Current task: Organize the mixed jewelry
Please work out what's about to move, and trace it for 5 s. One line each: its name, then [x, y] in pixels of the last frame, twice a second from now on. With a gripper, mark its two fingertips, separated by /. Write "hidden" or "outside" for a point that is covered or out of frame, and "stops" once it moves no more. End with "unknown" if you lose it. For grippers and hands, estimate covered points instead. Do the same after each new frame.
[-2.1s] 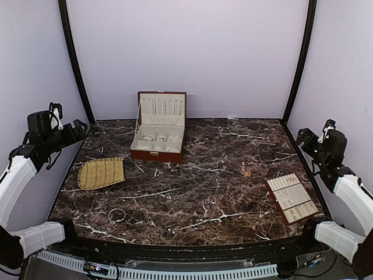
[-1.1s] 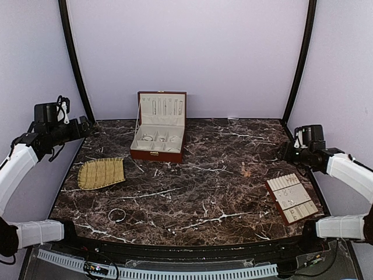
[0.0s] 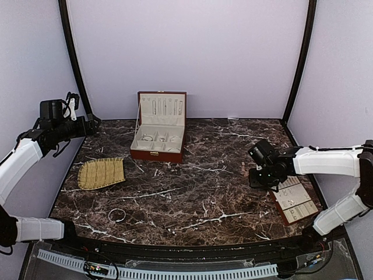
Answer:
cream jewelry tray: [291, 199] [291, 199] [291, 199] [291, 199] [288, 202] [276, 204] [250, 203] [229, 199] [226, 198] stops
robot's left gripper: [82, 125]/[101, 121] [82, 125]/[101, 122] [83, 126]/[101, 122] [83, 126]/[101, 122] [83, 126]/[101, 122] [83, 126]/[102, 123] [84, 127]/[102, 124] [85, 128]/[103, 125] [89, 140]/[107, 134] [101, 195]/[115, 188] [107, 216]/[115, 212]
robot's right gripper: [252, 182]/[259, 182] [266, 181]/[272, 181] [269, 184]/[270, 184] [268, 184]/[270, 184] [267, 183]/[268, 183] [254, 185]/[254, 185] [222, 188]/[223, 188] [197, 186]/[197, 186] [190, 183]/[199, 179] [224, 153]/[235, 151] [237, 153]/[247, 152]

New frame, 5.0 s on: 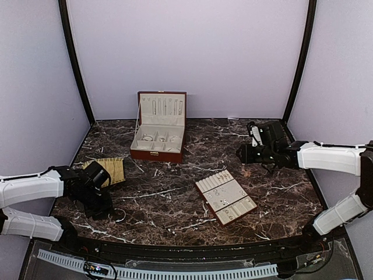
silver bangle bracelet: [117, 215] [118, 215] [120, 214] [124, 199] [135, 161] [143, 141] [143, 142] [142, 144] stops
robot's left gripper: [107, 217]/[115, 213] [109, 221]/[114, 218] [113, 218]/[114, 218] [114, 203]/[115, 203] [129, 161]/[129, 161] [137, 137]/[138, 137] [137, 140]/[137, 140] [136, 143]/[137, 143] [134, 146]/[139, 147] [131, 141]/[147, 143] [123, 139]/[140, 141]
robot's right gripper: [237, 152]/[247, 152] [236, 151]/[245, 151] [238, 154]/[247, 154] [248, 151]/[262, 152] [255, 147]/[273, 149] [256, 148]/[274, 149] [256, 147]/[274, 149] [255, 148]/[274, 150] stops

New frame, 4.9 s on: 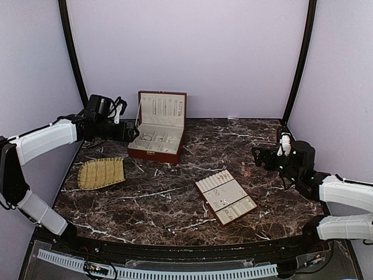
small stud earring: [169, 230] [169, 230] [169, 230] [169, 230] [169, 230] [169, 230] [169, 230] [169, 230] [169, 228] [173, 213] [184, 177]
robot's left gripper: [121, 132]/[139, 134] [157, 174]/[165, 183] [171, 210]/[174, 218] [171, 220]/[173, 228] [171, 222]/[172, 229] [170, 222]/[172, 229] [170, 224]/[171, 229] [170, 225]/[170, 228] [170, 226]/[170, 227] [169, 213]/[169, 214] [181, 174]/[181, 175]
robot's right gripper: [253, 148]/[271, 149] [250, 150]/[267, 150] [254, 155]/[272, 154] [256, 155]/[274, 155] [257, 155]/[274, 155] [257, 155]/[275, 155] [257, 155]/[275, 155] [257, 155]/[275, 155] [257, 155]/[275, 155] [257, 155]/[275, 155] [249, 151]/[264, 151]

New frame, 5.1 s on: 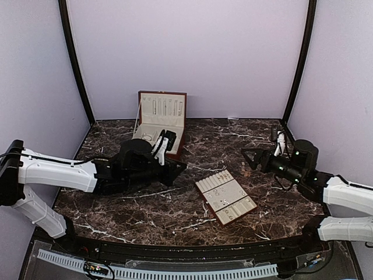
small stud earring: [188, 166] [196, 152] [199, 150] [199, 150] [199, 149] [199, 149] stops
robot's left gripper: [185, 165]/[185, 165] [194, 151]/[194, 151] [197, 149]/[197, 149] stops
robot's right gripper: [242, 151]/[255, 151] [211, 156]/[220, 156] [204, 146]/[208, 149] [201, 145]/[201, 148] [199, 144]/[198, 146] [198, 144]/[197, 147] [198, 145]/[197, 147] [198, 146]/[197, 148] [198, 147]/[197, 149] [196, 149]/[196, 151] [196, 150]/[195, 151]

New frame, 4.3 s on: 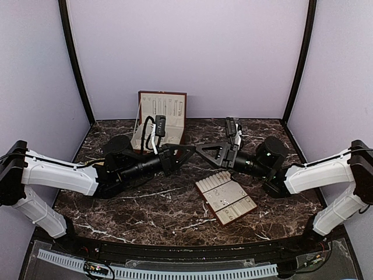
small stud earring: [196, 149] [196, 149] [196, 149] [196, 149] [196, 149] [199, 151] [208, 163] [220, 177] [228, 195] [230, 198] [231, 200]
robot's left gripper: [195, 149]/[195, 149] [195, 148]/[195, 148] [194, 148]/[195, 148] [194, 148]/[194, 148] [194, 148]/[194, 148] [194, 150]/[196, 151] [187, 153]/[192, 155] [172, 158]/[178, 162] [163, 161]/[168, 166] [162, 164]/[166, 169] [162, 165]/[166, 170]
robot's right gripper: [197, 148]/[196, 150] [196, 150]/[195, 152] [196, 149]/[196, 151] [196, 149]/[196, 150] [196, 150]/[196, 151] [199, 151]/[200, 152] [206, 162]/[207, 162] [221, 178]/[223, 177] [228, 194]/[230, 193] [231, 196]/[233, 195] [231, 198]/[233, 197]

